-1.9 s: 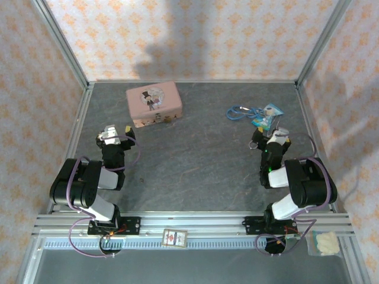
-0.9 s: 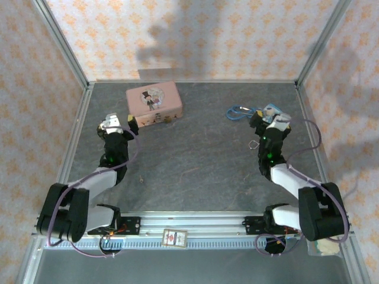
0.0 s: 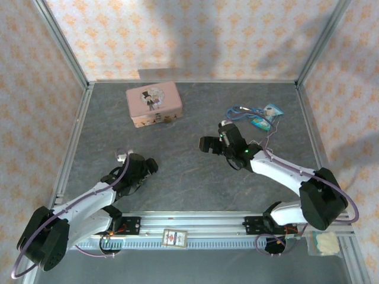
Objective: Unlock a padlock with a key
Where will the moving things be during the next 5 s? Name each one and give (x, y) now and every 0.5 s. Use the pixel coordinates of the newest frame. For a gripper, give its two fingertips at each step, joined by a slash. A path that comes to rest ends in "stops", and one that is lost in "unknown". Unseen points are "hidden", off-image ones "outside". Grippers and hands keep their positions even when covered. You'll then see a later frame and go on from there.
small silver key: (141, 182) (153, 181) (163, 180) hidden hidden (181, 150) (182, 149) (183, 146) (183, 140) (187, 140) (190, 142)
robot's left gripper: (144, 169)/(158, 162) (161, 174)/(174, 166) (139, 154)/(149, 141) (128, 151)/(137, 138) (132, 153)/(140, 141) (147, 150)/(154, 141) (183, 141)/(187, 137) (187, 139)/(189, 138) (186, 137)/(186, 137) (190, 132)/(190, 132) (193, 133)/(193, 133)
robot's right gripper: (199, 146)/(217, 142) (197, 148)/(215, 144) (173, 179)/(180, 172) (156, 187)/(163, 180) (164, 183)/(167, 180) (176, 165)/(176, 165) (182, 152)/(182, 152) (182, 151)/(182, 151) (183, 144)/(193, 142) (193, 140)/(196, 135) (191, 146)/(191, 142)

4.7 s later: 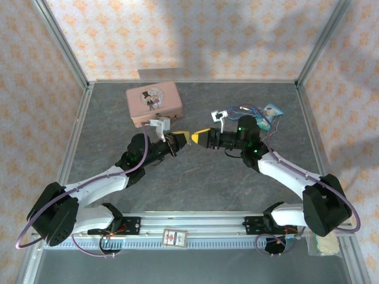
pink tin case: (154, 104) (154, 104) (154, 104) (154, 104) (154, 104) (154, 103) (154, 101) (153, 99) (157, 106) (165, 117) (166, 118)
small silver key: (189, 143) (190, 142) (191, 141) (192, 139) (198, 138) (202, 139) (203, 139) (205, 139) (206, 144) (204, 150) (204, 149)
robot's left gripper: (192, 134)/(192, 134) (194, 133)/(194, 133) (194, 133)/(194, 133) (170, 124)/(179, 124) (160, 126)/(171, 121) (158, 113)/(171, 107) (161, 114)/(173, 107) (169, 111)/(172, 109) (174, 123)/(174, 123) (174, 139)/(180, 136) (173, 139)/(180, 135)
robot's right gripper: (192, 142)/(193, 138) (190, 145)/(191, 142) (189, 144)/(189, 144) (190, 142)/(190, 142) (197, 141)/(197, 141) (202, 140)/(202, 140) (203, 141)/(203, 141) (204, 141)/(204, 141) (205, 149)/(205, 149) stops

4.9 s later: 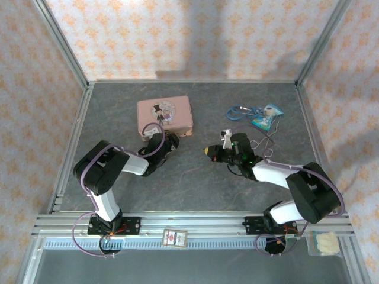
pink tin case: (165, 118) (168, 117) (171, 117) (176, 117) (183, 120) (186, 123) stops
small brass padlock: hidden hidden (181, 143) (184, 143) (188, 145) stops
small silver key: (204, 149) (204, 150) (203, 151) (198, 152) (194, 149) (196, 150) (196, 151) (196, 152) (195, 152) stops
robot's left gripper: (173, 139)/(181, 135) (176, 135)/(180, 133) (184, 135)/(184, 135) (188, 136)/(188, 135) (193, 140)/(193, 140) stops
robot's right gripper: (203, 152)/(203, 152) (204, 150)/(204, 150) (202, 153)/(202, 153) (197, 155)/(197, 155) (193, 152)/(193, 152) (196, 156)/(196, 156) (195, 155)/(196, 155) stops

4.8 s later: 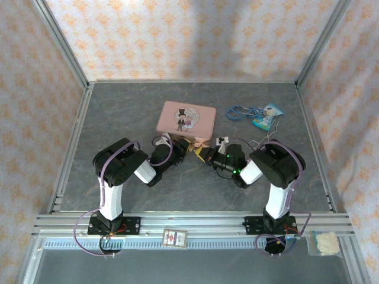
pink tin case: (186, 123) (182, 123) (178, 123) (178, 124) (178, 125) (178, 126) (180, 127) (184, 128) (188, 127) stops
robot's right gripper: (194, 154)/(194, 154) (191, 152)/(191, 152) (190, 152)/(190, 152) (191, 152)/(191, 152) (189, 150)/(189, 150) (189, 155)/(189, 155) (190, 153)/(190, 153) (195, 145)/(199, 149) (197, 152)/(202, 149) (195, 156)/(200, 152) (194, 159)/(199, 154)

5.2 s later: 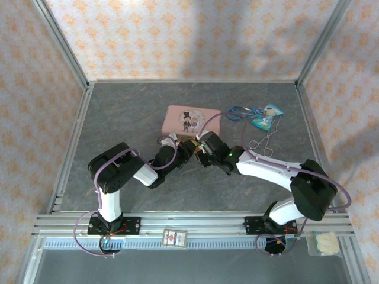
small brass padlock: (197, 149) (197, 150) (196, 150) (195, 151) (193, 153) (190, 154) (189, 153) (189, 154) (189, 154) stops
robot's left gripper: (201, 144)/(201, 143) (201, 144)/(201, 143) (200, 145)/(200, 144) (199, 144)/(200, 144) (195, 147)/(195, 147) (194, 147)/(194, 147) (194, 148)/(194, 148) stops
robot's right gripper: (195, 158)/(199, 154) (197, 162)/(201, 158) (195, 159)/(197, 157) (195, 159)/(196, 158) (191, 161)/(191, 161) (191, 161)/(191, 161) (191, 159)/(193, 158) (190, 157)/(195, 153) (186, 162)/(191, 157) (188, 165)/(192, 159) (191, 163)/(196, 157)

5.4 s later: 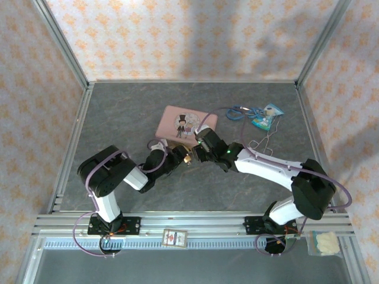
pink tin case: (185, 129) (186, 128) (186, 128) (186, 127) (186, 126) (188, 126) (190, 127) (193, 128) (194, 127) stops
small brass padlock: (187, 158) hidden hidden hidden hidden hidden hidden (195, 154) stops
small silver key: (189, 163) hidden hidden hidden hidden hidden hidden hidden hidden (196, 159) (196, 158)
robot's left gripper: (187, 154)/(192, 149) (179, 149)/(184, 144) (190, 155)/(196, 151) (193, 151)/(199, 147) (196, 148)/(197, 148) stops
robot's right gripper: (192, 153)/(200, 147) (188, 155)/(196, 149) (189, 157)/(197, 151) (188, 156)/(197, 150) (188, 156)/(197, 150) (193, 165)/(197, 162) (194, 165)/(198, 162) (194, 162)/(196, 160) stops

